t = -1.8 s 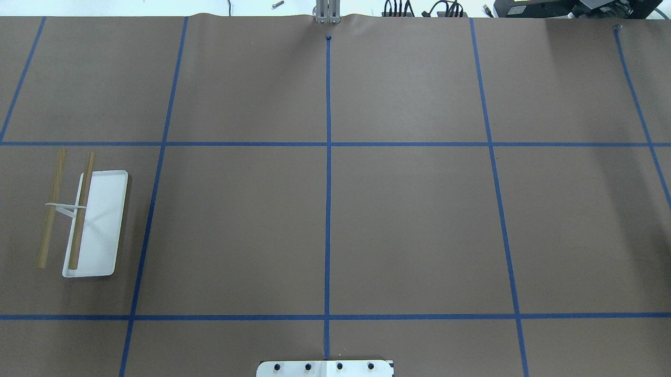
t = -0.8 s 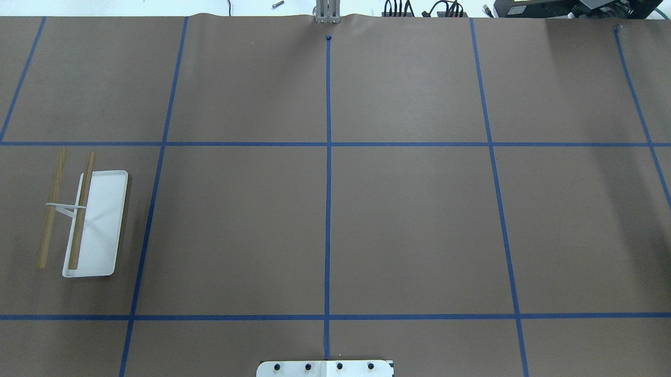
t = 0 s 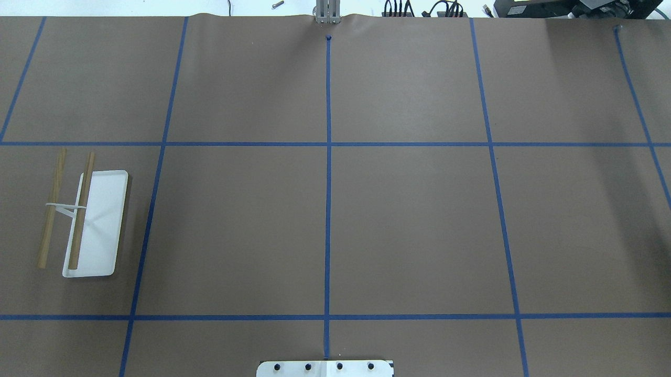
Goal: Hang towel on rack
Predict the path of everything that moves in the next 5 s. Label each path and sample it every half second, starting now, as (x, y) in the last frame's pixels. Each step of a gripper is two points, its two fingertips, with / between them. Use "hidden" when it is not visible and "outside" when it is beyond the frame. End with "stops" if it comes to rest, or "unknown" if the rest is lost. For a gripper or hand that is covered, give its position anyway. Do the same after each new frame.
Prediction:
grey and blue towel: hidden hidden hidden hidden hidden hidden hidden hidden hidden (609, 75) (534, 90)
robot's left gripper: outside outside outside outside outside outside outside outside outside (47, 76)/(86, 58) (146, 83)/(186, 64)
robot's right gripper: outside outside outside outside outside outside outside outside outside (661, 67)/(663, 66) (534, 81)/(536, 80)

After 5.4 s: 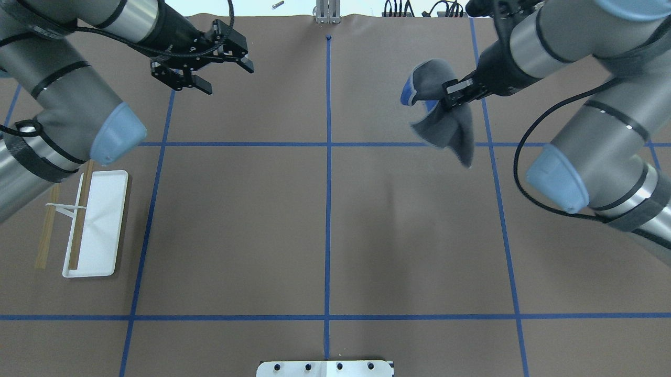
grey and blue towel: (441, 109) (387, 141) (376, 148) (376, 151) (378, 154) (358, 149) (320, 141) (232, 126) (148, 138) (76, 185) (66, 189)
robot's left gripper: (215, 90)/(253, 71) (279, 98)/(319, 78) (321, 121)/(362, 106) (335, 123)/(360, 114) (348, 120)/(348, 120) (348, 118)/(348, 118) (322, 103)/(322, 103) (210, 54)/(211, 54) (110, 92)/(110, 92) (26, 150)/(26, 150) outside
robot's right gripper: (443, 107)/(445, 107) (387, 140)/(389, 140) (376, 147)/(378, 146) (377, 150)/(379, 149) (379, 151)/(381, 150) (380, 154)/(397, 149) (411, 139)/(450, 130) (499, 103)/(540, 97) (540, 94)/(581, 84) (557, 95)/(598, 85) (585, 100)/(627, 93)

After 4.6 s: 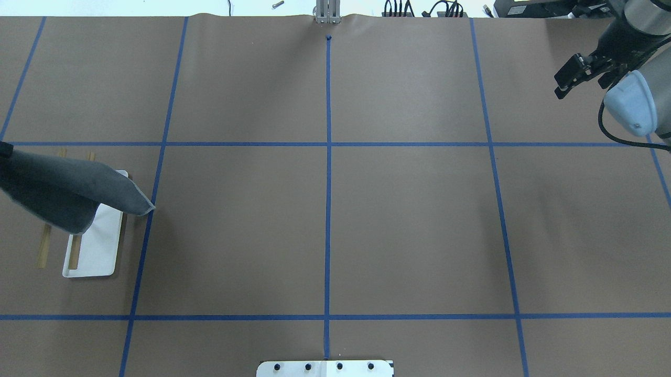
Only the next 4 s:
robot's left gripper: (20, 153)/(20, 153) outside outside outside outside outside outside outside outside
robot's right gripper: (560, 96)/(600, 86) (588, 100)/(629, 93) (594, 98)/(636, 93) (605, 102)/(648, 96) (653, 107)/outside outside outside outside outside

